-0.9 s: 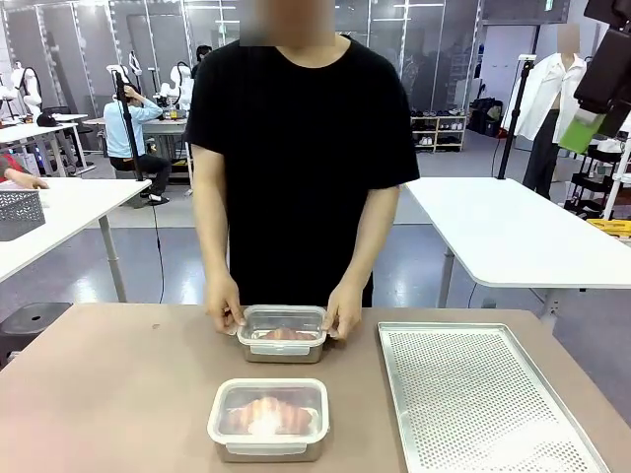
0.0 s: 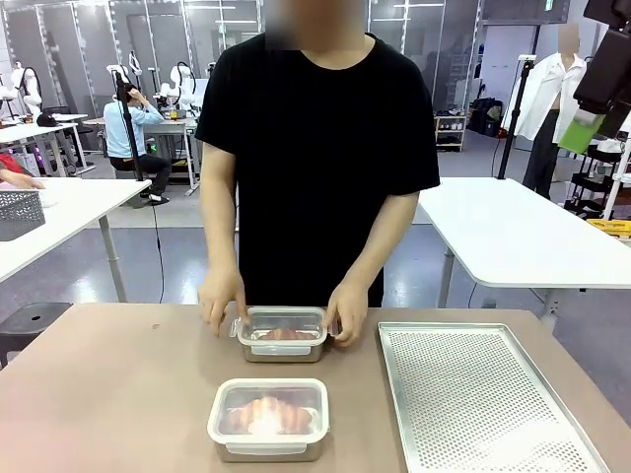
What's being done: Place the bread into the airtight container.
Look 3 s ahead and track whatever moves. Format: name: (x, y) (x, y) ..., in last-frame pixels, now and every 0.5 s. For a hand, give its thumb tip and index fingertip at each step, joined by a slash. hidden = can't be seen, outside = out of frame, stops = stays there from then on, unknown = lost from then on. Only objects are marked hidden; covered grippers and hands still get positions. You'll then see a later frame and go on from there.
human hand on the left: (246, 321)/(216, 334) (281, 325)/(273, 354) (272, 318)/(240, 355) (260, 327)/(245, 359) (248, 283)/(250, 297) (228, 298)/(220, 305) (261, 294)/(254, 303)
human hand on the right: (324, 326)/(337, 339) (272, 332)/(291, 354) (305, 341)/(308, 368) (305, 343)/(305, 363) (392, 257)/(398, 277) (370, 277)/(374, 288) (352, 297)/(356, 304)

